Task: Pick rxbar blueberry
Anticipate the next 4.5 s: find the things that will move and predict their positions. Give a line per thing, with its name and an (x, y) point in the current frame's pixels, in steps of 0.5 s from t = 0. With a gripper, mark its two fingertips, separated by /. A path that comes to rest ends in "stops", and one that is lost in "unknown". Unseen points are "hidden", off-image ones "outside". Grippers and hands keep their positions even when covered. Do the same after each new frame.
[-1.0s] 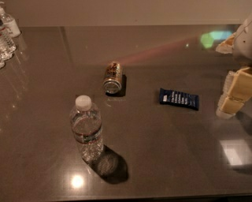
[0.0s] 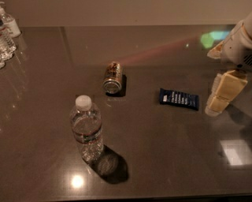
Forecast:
robot gripper: (210, 114)/(208, 55) (205, 115)/(204, 60) (199, 115)/(199, 65) (193, 116)/(194, 70) (189, 118)/(189, 74) (184, 119)/(184, 77) (180, 116)/(180, 83) (177, 109)/(177, 89) (177, 107)/(176, 91) (176, 103)/(176, 87)

